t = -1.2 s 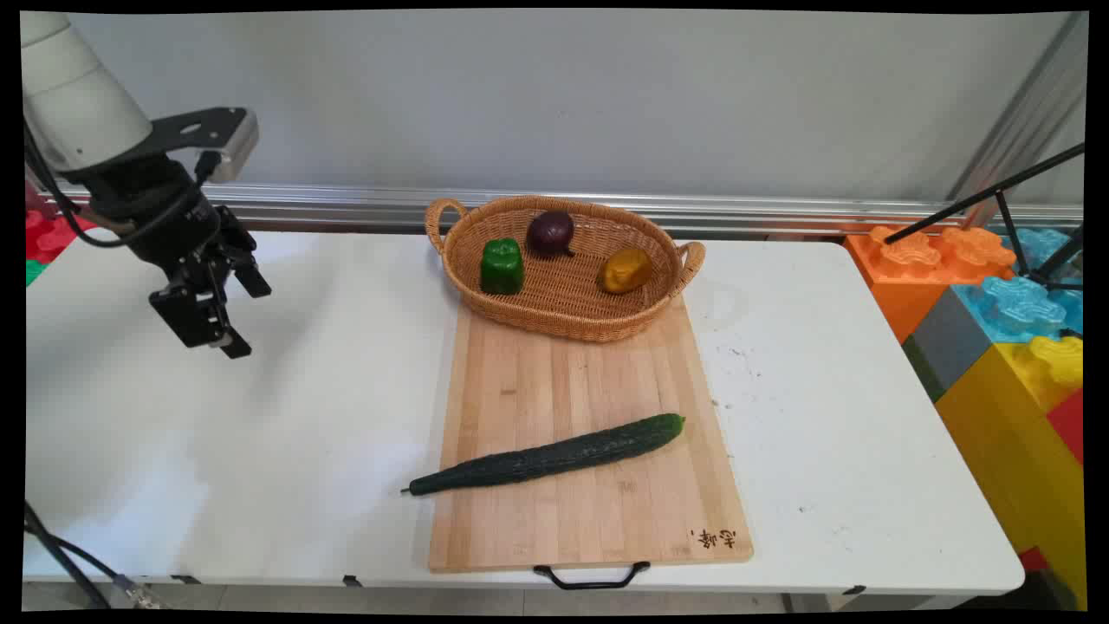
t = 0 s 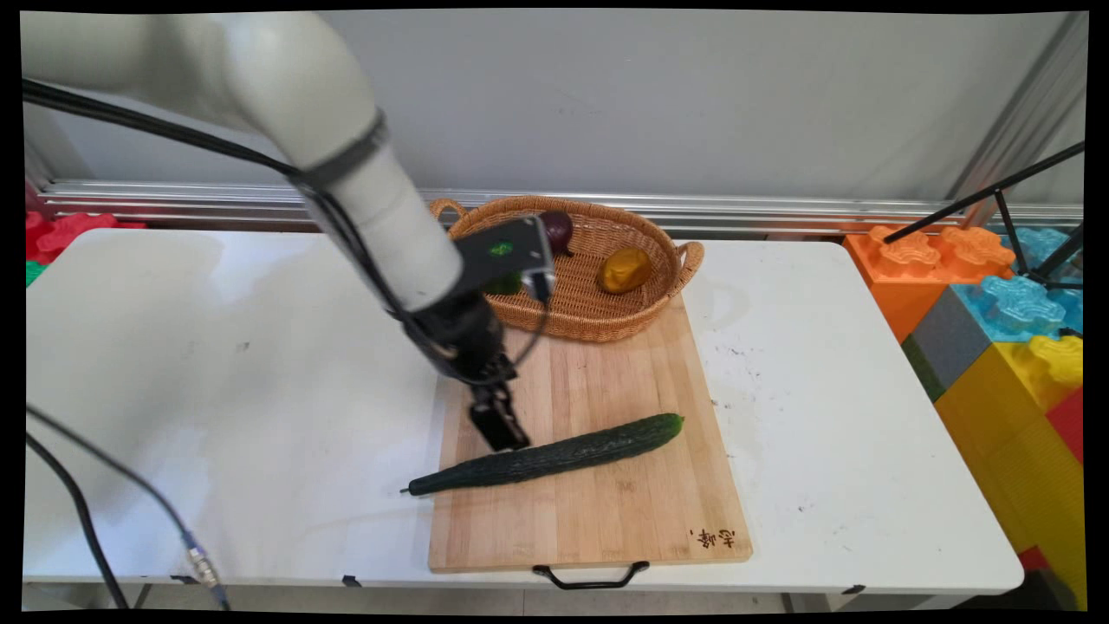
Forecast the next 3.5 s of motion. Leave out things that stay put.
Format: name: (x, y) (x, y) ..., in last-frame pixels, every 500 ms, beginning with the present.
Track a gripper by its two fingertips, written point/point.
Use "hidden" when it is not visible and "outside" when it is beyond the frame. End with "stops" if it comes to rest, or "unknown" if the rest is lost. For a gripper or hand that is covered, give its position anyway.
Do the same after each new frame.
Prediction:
green cucumber: (554, 456) (554, 456) (554, 456) (557, 449) (589, 410) (633, 308) (623, 257) (610, 263)
black robot gripper: (516, 449)/(502, 425) (536, 464)/(524, 432) (555, 480)/(546, 439) (555, 467)/(550, 441) (583, 428)/(577, 402) (617, 330)/(611, 302) (607, 276)/(602, 250) (593, 279)/(587, 257)

